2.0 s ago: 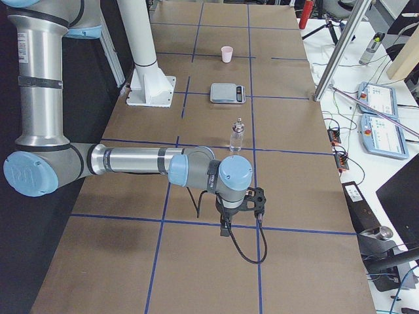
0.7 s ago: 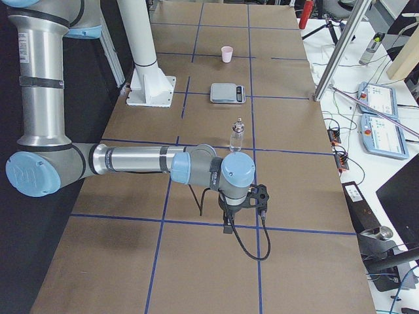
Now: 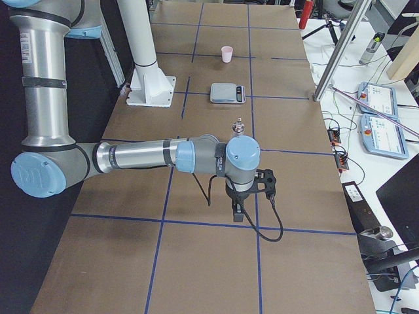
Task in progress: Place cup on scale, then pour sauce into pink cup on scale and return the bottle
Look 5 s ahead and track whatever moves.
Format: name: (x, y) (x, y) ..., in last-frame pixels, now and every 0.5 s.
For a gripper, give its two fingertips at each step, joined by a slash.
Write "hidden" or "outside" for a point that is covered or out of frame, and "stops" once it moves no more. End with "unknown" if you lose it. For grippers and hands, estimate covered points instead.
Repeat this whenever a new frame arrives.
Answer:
robot's left gripper: outside (239, 9)/(240, 13) (228, 30)/(230, 35) (224, 37)/(226, 42) (226, 41)/(227, 46) (226, 43)/(228, 49) (226, 46)/(227, 52) (225, 49)/(226, 53) (225, 51)/(225, 51) (225, 44)/(225, 44) (227, 48)/(228, 48)

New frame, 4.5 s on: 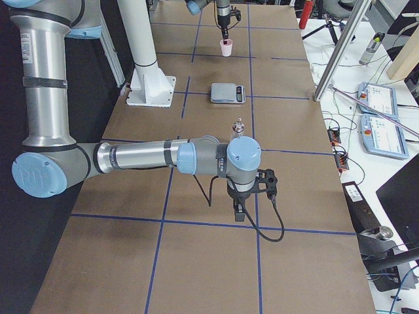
pink cup: (226, 48) (226, 60) (225, 71) (225, 80) (225, 83) stops
robot's left gripper: (225, 44)/(225, 45) (227, 47)/(227, 48) (223, 65)/(224, 66) (223, 78)/(223, 78) (222, 80)/(222, 80) (222, 80)/(222, 81) (220, 77)/(225, 82) (218, 70)/(225, 77) (215, 52)/(220, 59) (229, 32)/(231, 39) (238, 14)/(238, 22)
robot's right gripper: (237, 192)/(238, 216) (237, 191)/(239, 215) (238, 190)/(239, 214) (238, 190)/(239, 214) (237, 191)/(239, 214) (238, 190)/(240, 214) (238, 191)/(239, 215) (237, 191)/(239, 215) (237, 188)/(239, 211) (228, 158)/(229, 180) (215, 121)/(213, 138)

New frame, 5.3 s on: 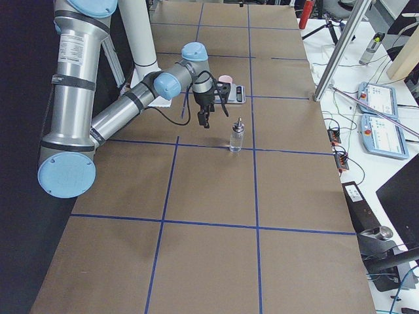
robot's left gripper: (244, 0)/(241, 8) outside outside outside outside stops
robot's right gripper: (212, 113)/(207, 129) (205, 122)/(202, 137) (209, 126)/(209, 141) (211, 132)/(211, 146) (214, 134)/(215, 147) (220, 132)/(222, 145) (230, 133)/(232, 145) (234, 133)/(236, 145) (237, 131)/(238, 143) stops

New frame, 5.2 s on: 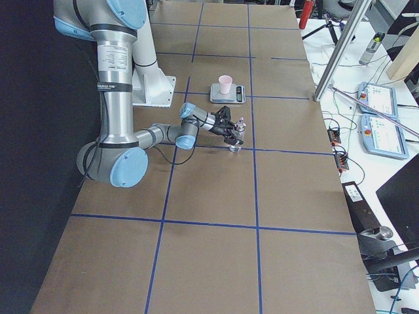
clear glass sauce bottle: (238, 136) (242, 129) (246, 121) (249, 110) (251, 98) (253, 88) (246, 86) (239, 85) stops
robot's left gripper: outside outside outside outside outside outside/(231, 0) stops
robot's right gripper: (240, 133)/(242, 144) (245, 131)/(246, 140) (249, 120)/(251, 129) (253, 112)/(256, 120) (255, 99)/(260, 103) (256, 89)/(262, 90) (251, 82)/(256, 79) (242, 85)/(245, 80) (241, 93)/(243, 87) (242, 92)/(245, 85) (243, 91)/(245, 83)

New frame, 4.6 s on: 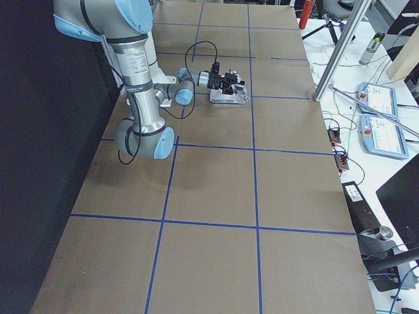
robot's right gripper: (242, 92)/(245, 84) (244, 91)/(245, 82) (244, 90)/(245, 79) (244, 89)/(245, 77) (244, 86)/(245, 74) (244, 83)/(244, 70) (243, 83)/(244, 72) (242, 86)/(243, 76) (241, 86)/(243, 78) (241, 85)/(242, 80) (240, 82)/(242, 82)

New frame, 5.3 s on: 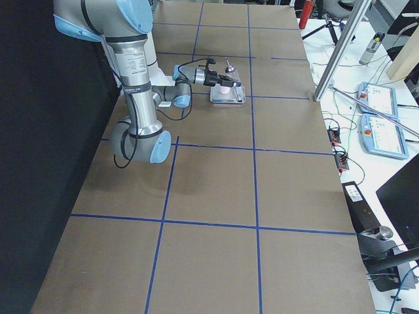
clear glass sauce bottle: (234, 82) (237, 98) (239, 113) (241, 125) (242, 132) (241, 135) (240, 135) (238, 135) stops
robot's right gripper: (239, 83)/(241, 85) (238, 96)/(240, 102) (240, 110)/(242, 118) (246, 127)/(246, 136) (248, 133)/(247, 143) (246, 134)/(245, 143) (245, 134)/(244, 143) (243, 134)/(242, 143) stops

